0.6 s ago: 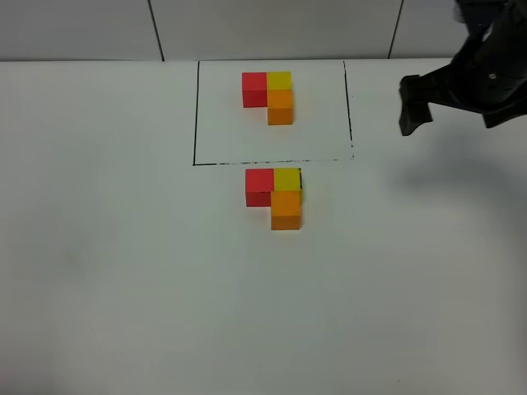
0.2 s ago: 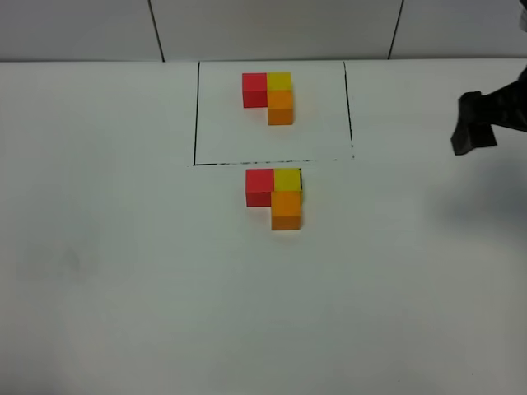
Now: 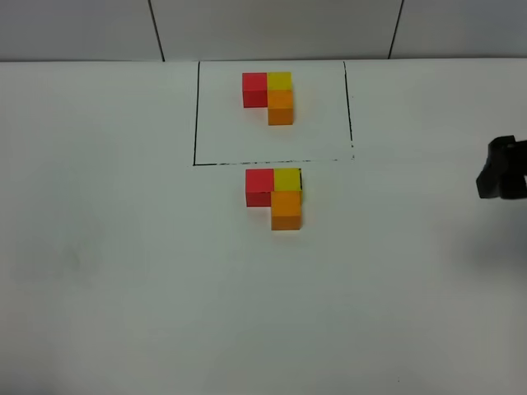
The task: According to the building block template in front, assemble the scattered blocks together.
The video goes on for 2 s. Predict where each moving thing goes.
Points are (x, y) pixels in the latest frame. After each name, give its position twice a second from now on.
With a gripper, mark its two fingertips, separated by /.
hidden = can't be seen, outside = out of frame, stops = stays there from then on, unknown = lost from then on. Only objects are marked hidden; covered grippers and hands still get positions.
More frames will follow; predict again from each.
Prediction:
black robot gripper: (480, 197)/(484, 194) (520, 262)/(524, 260) outside outside outside

